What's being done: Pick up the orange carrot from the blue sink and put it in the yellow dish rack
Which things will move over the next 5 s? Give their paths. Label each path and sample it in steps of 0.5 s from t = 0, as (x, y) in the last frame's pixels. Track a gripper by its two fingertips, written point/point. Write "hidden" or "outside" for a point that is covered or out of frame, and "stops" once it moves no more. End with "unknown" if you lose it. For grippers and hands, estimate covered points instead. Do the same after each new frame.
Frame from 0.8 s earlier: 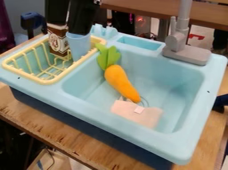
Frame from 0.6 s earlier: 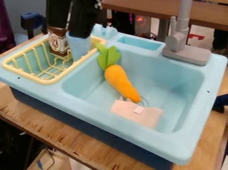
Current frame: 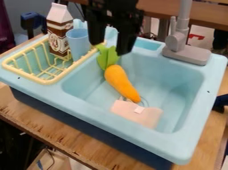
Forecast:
orange toy carrot with green leaves: (118, 73) (118, 73) (118, 73) (118, 73) (119, 73) (119, 65) (111, 43) (84, 24) (45, 11) (26, 17) (32, 26)
black robot gripper: (97, 44)/(123, 54) (91, 63)/(121, 67) (93, 70)/(123, 70) (109, 83)/(137, 84) (113, 87)/(136, 88) (114, 74)/(130, 75) (104, 51)/(122, 51) (73, 29)/(94, 31) (30, 13)/(54, 13) (10, 17)/(33, 20) (19, 30)/(39, 31)

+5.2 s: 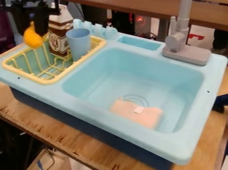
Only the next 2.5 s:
orange toy carrot with green leaves: (34, 30) (29, 46) (41, 58) (46, 57) stops
black robot gripper: (23, 34)/(42, 35) (20, 50)/(36, 52) (33, 64)/(48, 66) (36, 46)/(61, 50) (48, 31)/(75, 39) (83, 35)/(107, 49)

